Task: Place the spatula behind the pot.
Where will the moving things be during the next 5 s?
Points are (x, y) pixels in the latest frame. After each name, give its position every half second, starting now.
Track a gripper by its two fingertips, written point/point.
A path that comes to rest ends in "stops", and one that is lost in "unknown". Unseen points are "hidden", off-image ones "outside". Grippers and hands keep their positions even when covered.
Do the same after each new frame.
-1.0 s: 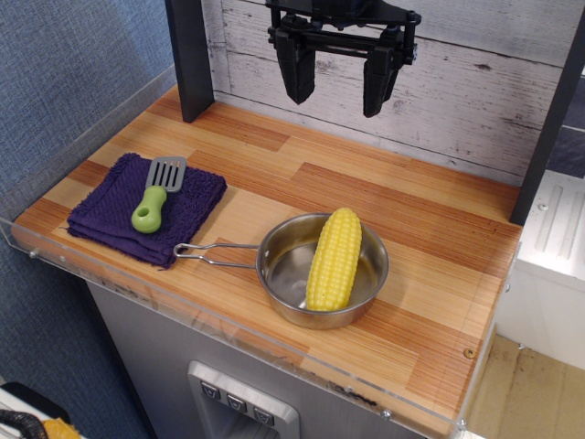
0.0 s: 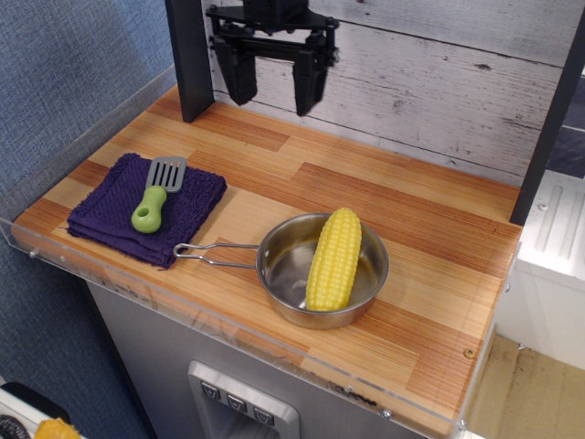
green-handled grey spatula: (158, 193) (158, 193) (158, 193) (158, 193) (158, 193) (158, 193) (158, 193) (158, 194) (154, 197) (162, 163) (240, 149)
black robot gripper: (241, 103)/(303, 114) (188, 128)/(248, 140) (144, 152)/(203, 167) (112, 155)/(170, 169) (129, 191)/(186, 204) (129, 200)/(187, 214) (127, 202)/(186, 216) (126, 211)/(179, 223) (134, 214)/(164, 224) (142, 181)/(173, 191) (220, 169)/(250, 179)

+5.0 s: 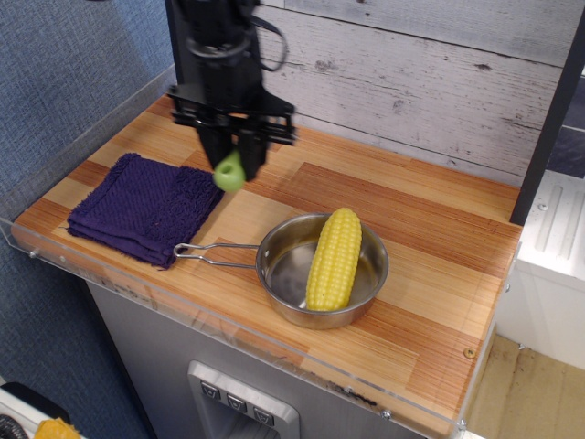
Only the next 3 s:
green-handled grey spatula: (240, 149) (315, 164) (376, 187) (395, 196) (414, 204) stops
black robot gripper: (220, 169)/(250, 179) (292, 184)/(322, 193) (353, 209)/(384, 218) (364, 214)/(408, 224) (375, 219)/(431, 230) (359, 185)/(427, 197) (339, 122)/(416, 132)

